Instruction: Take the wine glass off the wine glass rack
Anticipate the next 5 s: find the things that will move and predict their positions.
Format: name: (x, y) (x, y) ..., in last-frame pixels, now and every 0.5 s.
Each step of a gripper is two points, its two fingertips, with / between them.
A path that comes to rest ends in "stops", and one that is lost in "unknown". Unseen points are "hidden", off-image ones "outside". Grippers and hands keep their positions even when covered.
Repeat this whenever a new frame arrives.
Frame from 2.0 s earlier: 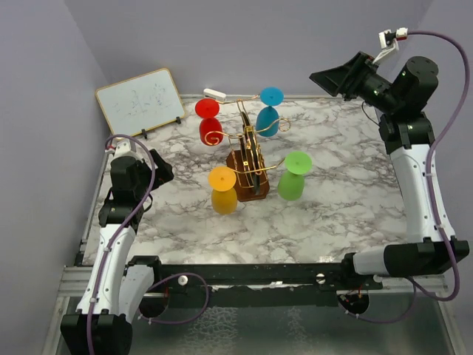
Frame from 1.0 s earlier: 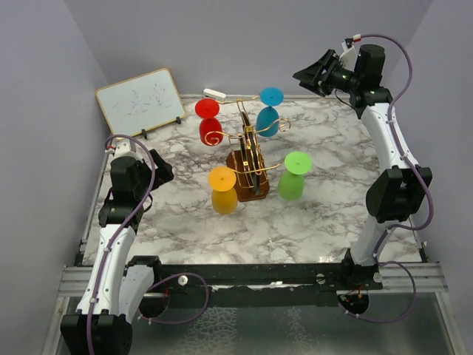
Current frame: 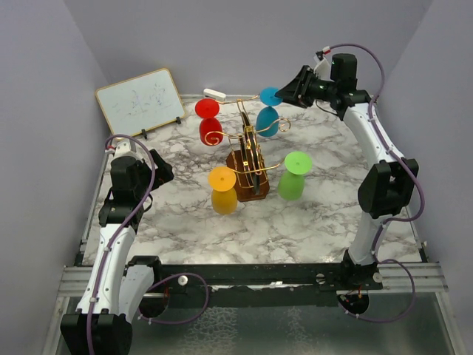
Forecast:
blue wine glass: (268, 116) (271, 109) (275, 111) (273, 108) (274, 108) (277, 111) (275, 105) (273, 98) (271, 107) (279, 117) (310, 104)
robot's left gripper: (146, 176)/(169, 165) (146, 177)/(169, 166) (146, 177)/(169, 166) (146, 177)/(170, 166) (146, 177)/(170, 166) (146, 177)/(170, 166) (146, 177)/(170, 166) (146, 177)/(170, 166) (146, 177)/(170, 166) (147, 177)/(170, 166) (154, 152)/(177, 144)
robot's right gripper: (276, 95)/(281, 100) (277, 101)/(278, 102) (278, 101)/(278, 101) (276, 95)/(276, 96) (277, 98)/(278, 99) (284, 99)/(285, 100) (285, 92)/(285, 93) (282, 83)/(282, 84) (277, 94)/(277, 95) (283, 107)/(284, 107) (313, 102)/(314, 103)

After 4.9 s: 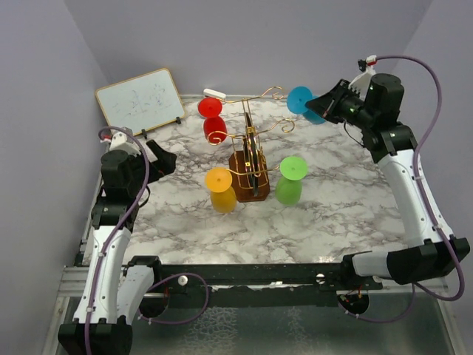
blue wine glass: (311, 109) (307, 84) (257, 95) (228, 107) (223, 110) (216, 129) (218, 145) (220, 160) (219, 166) (220, 161) (221, 155)
robot's left gripper: (152, 163)/(175, 154) (186, 135)/(196, 129) (199, 144)/(200, 132) (200, 157)/(199, 142) (200, 158)/(200, 145) (201, 154)/(201, 153) (201, 160)/(201, 159) (191, 162)/(192, 162) (185, 166)/(185, 165) (189, 160)/(189, 160) (189, 151)/(189, 150)
robot's right gripper: (307, 104)/(308, 104) (304, 111)/(305, 110) (256, 136)/(256, 134) (232, 148)/(233, 146) (224, 155)/(225, 153) (212, 168)/(213, 167) (244, 172)/(252, 161) (280, 133)/(298, 122) (273, 73)/(282, 69) (269, 134)/(275, 124) (253, 139)/(259, 131)

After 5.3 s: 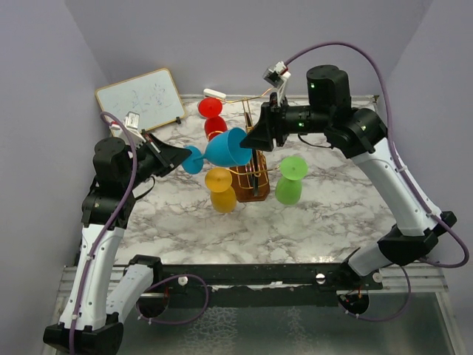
blue wine glass: (222, 151) (227, 138) (236, 112) (329, 81) (333, 142) (333, 158) stops
robot's left gripper: (190, 150)/(190, 150) (185, 153)/(194, 147) (155, 162)/(174, 151) (151, 170)/(170, 159) (155, 180)/(175, 172) (154, 189)/(175, 181) (153, 186)/(174, 178) (153, 185)/(173, 177) (165, 142)/(181, 132) (190, 123)/(197, 113) (198, 116)/(203, 107)
robot's right gripper: (241, 144)/(246, 137) (237, 139)/(238, 138) (254, 106)/(256, 105) (340, 86)/(342, 87) (351, 141)/(353, 142) (343, 160)/(350, 162) (336, 111)/(358, 119) (239, 88)/(251, 91) (254, 92)/(266, 92) (285, 119)/(297, 117) (297, 127)/(309, 124)

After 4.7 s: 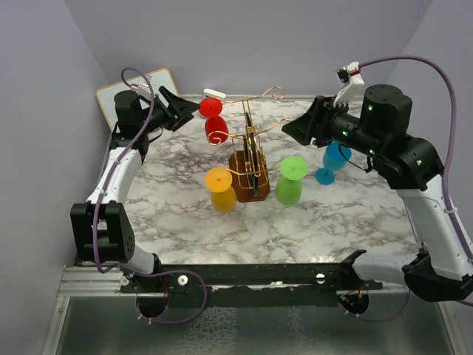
red wine glass: (214, 124) (215, 124) (210, 122) (209, 119) (209, 117) (209, 112) (218, 113) (213, 134) (194, 103) (229, 125) (247, 138)
robot's left gripper: (193, 114)/(198, 105) (202, 114)/(206, 107) (205, 111)/(206, 110) (206, 108)/(206, 107) (204, 103)/(204, 102) (202, 91)/(203, 91) (217, 96)/(217, 95) (210, 120)/(210, 120) (188, 104)/(188, 104) (223, 134)/(223, 134) (239, 146)/(239, 146)
robot's right gripper: (284, 127)/(296, 125) (300, 128)/(312, 126) (301, 129)/(313, 128) (306, 130)/(318, 128) (308, 131)/(320, 130) (308, 131)/(319, 130) (306, 132)/(317, 131) (304, 133)/(316, 132) (267, 160)/(272, 153) (258, 162)/(259, 153) (251, 156)/(252, 147)

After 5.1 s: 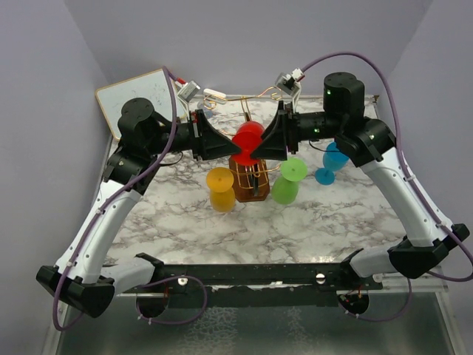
red wine glass: (249, 140) (256, 133) (288, 110) (268, 99) (258, 108) (236, 122) (219, 137) (235, 147) (250, 145) (252, 143) (253, 141)
robot's left gripper: (240, 147)/(240, 147) (240, 142)/(243, 143) (228, 140)/(233, 136) (234, 143)/(238, 136) (236, 144)/(237, 141) (226, 145)/(227, 145) (185, 150)/(186, 150) (199, 151)/(199, 150) (217, 144)/(217, 144) stops
robot's right gripper: (250, 155)/(252, 147) (252, 156)/(252, 155) (280, 146)/(281, 145) (252, 136)/(253, 134) (239, 143)/(240, 141) (257, 156)/(270, 137) (281, 134)/(291, 126) (269, 114)/(277, 106) (277, 133)/(284, 124) (274, 137)/(280, 131) (274, 135)/(275, 134)

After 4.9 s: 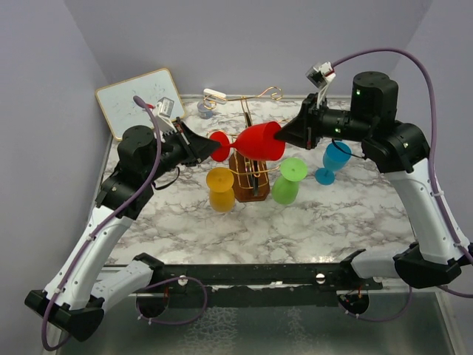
red wine glass: (253, 143) (256, 135) (298, 75) (352, 115) (363, 151) (360, 164) stops
robot's left gripper: (219, 143)/(220, 142) (191, 144)/(212, 138) (179, 151)/(198, 146) (185, 157)/(204, 151) (190, 160)/(209, 156) (189, 160)/(208, 156) (187, 163)/(206, 159) (191, 170)/(208, 167) (198, 171)/(214, 169) (199, 173)/(214, 171) (198, 175)/(213, 173)
robot's right gripper: (274, 135)/(275, 134) (280, 128)/(281, 127) (309, 67)/(311, 67) (383, 117)/(385, 118) (381, 158)/(382, 159) (370, 167)/(381, 176) (375, 136)/(395, 150) (312, 182)/(317, 185) (304, 178)/(307, 180) (301, 172)/(304, 174) (300, 172)/(300, 173)

